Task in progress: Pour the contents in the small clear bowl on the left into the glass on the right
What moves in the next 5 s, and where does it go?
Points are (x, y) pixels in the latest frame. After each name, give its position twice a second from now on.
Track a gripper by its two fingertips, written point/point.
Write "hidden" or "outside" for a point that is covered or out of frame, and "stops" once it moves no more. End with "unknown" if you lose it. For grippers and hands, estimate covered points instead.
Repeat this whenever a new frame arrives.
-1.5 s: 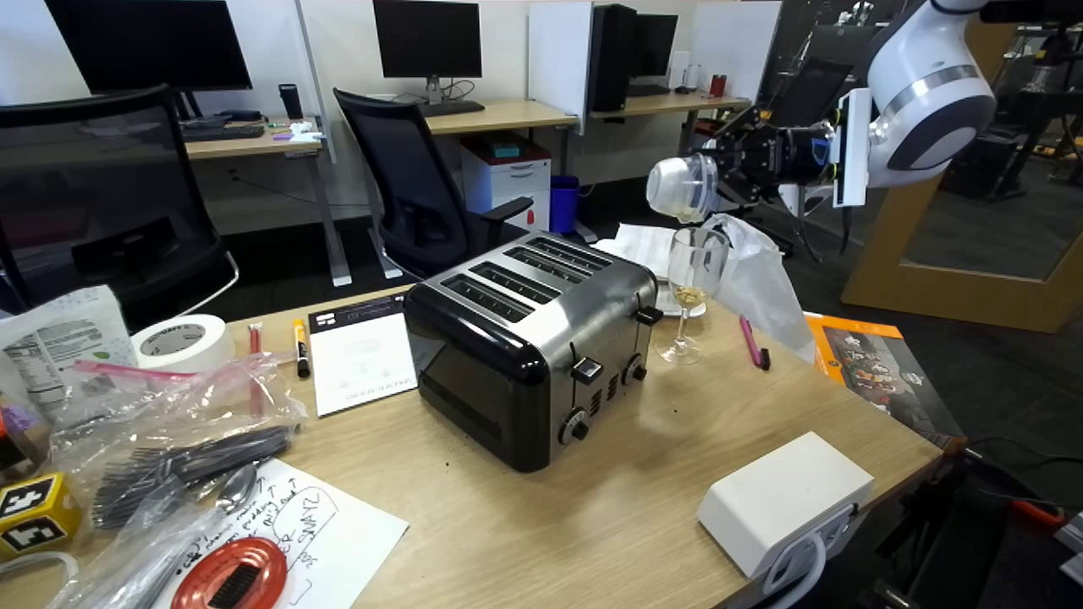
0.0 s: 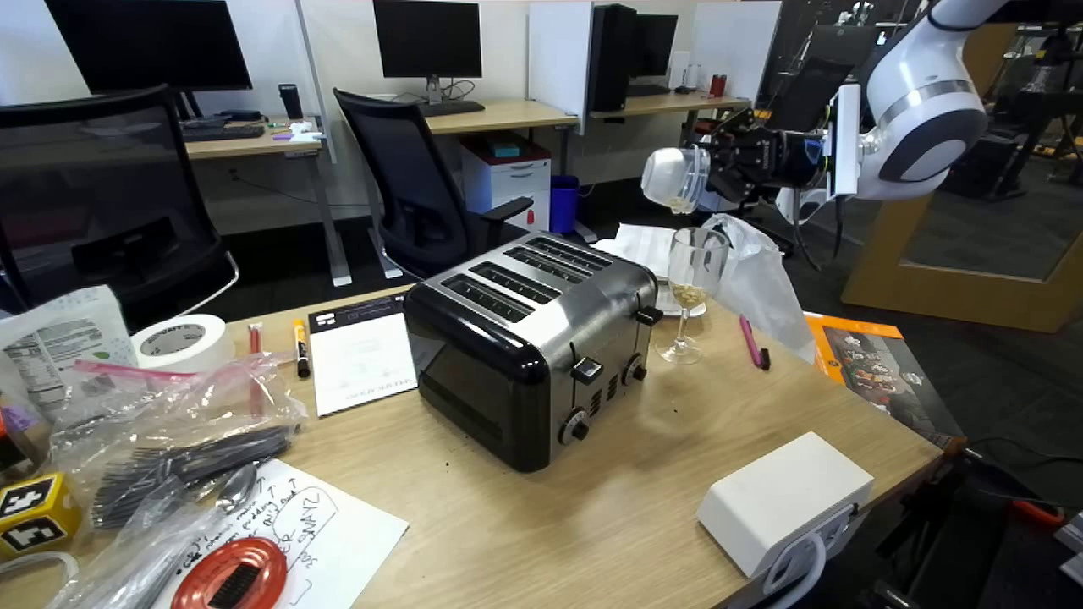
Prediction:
small clear plastic bowl: (675, 179) (676, 181) (678, 182) (679, 182) (681, 180) (682, 179) (685, 176) (689, 171) (691, 165) (693, 159) (699, 153)
gripper: (682, 157)/(682, 152) (681, 161)/(681, 156) (685, 162)/(685, 157) (685, 162)/(685, 158) (686, 161)/(686, 156) (687, 163)/(687, 159) (689, 159)/(689, 155) (693, 153)/(694, 149) (694, 156)/(695, 152) (696, 140)/(696, 136) (701, 131)/(701, 126)

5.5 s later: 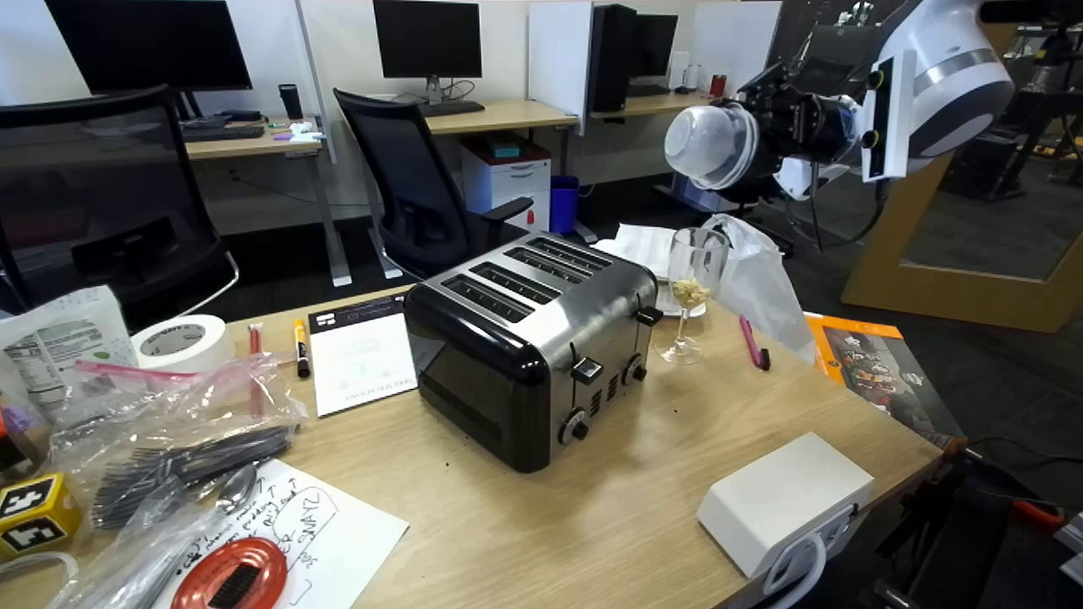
small clear plastic bowl: (711, 145) (731, 153) (729, 188) (721, 219) (714, 247) (718, 252) (738, 281) (762, 333) (791, 370) (817, 386) (829, 387)
gripper: (715, 116)/(715, 110) (736, 120)/(737, 113) (741, 158)/(743, 152) (734, 196)/(736, 192) (727, 235)/(728, 233) (729, 233)/(730, 231) (743, 273)/(743, 272) (755, 331)/(755, 333) (787, 372)/(786, 374) (808, 391)/(807, 393) (813, 384)/(808, 389)

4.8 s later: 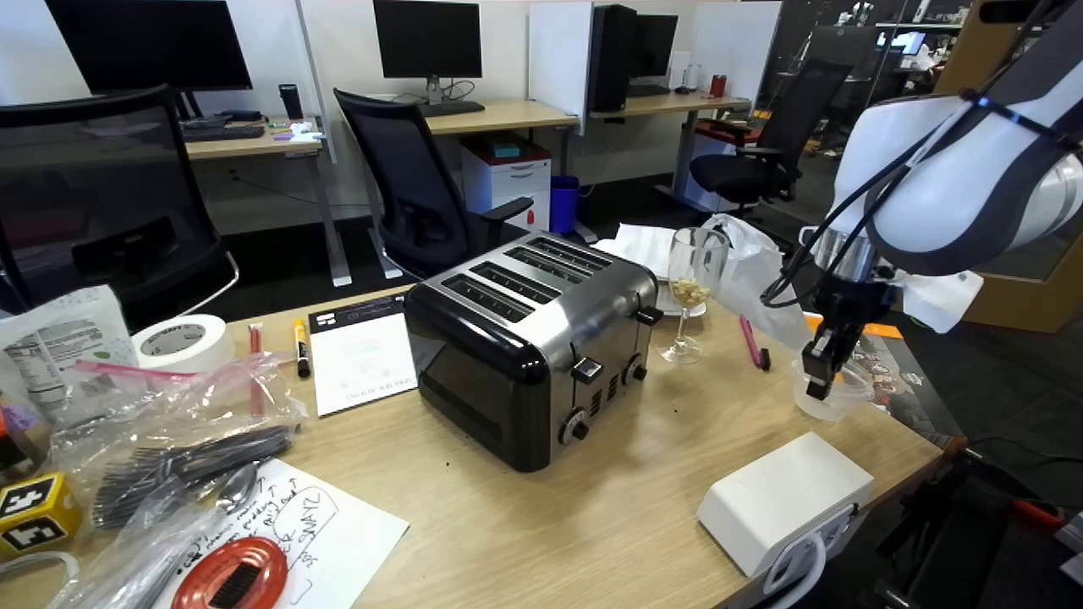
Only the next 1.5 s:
gripper: (814, 389)/(812, 391) (813, 373)/(797, 387) (813, 325)/(788, 342) (793, 295)/(786, 312)

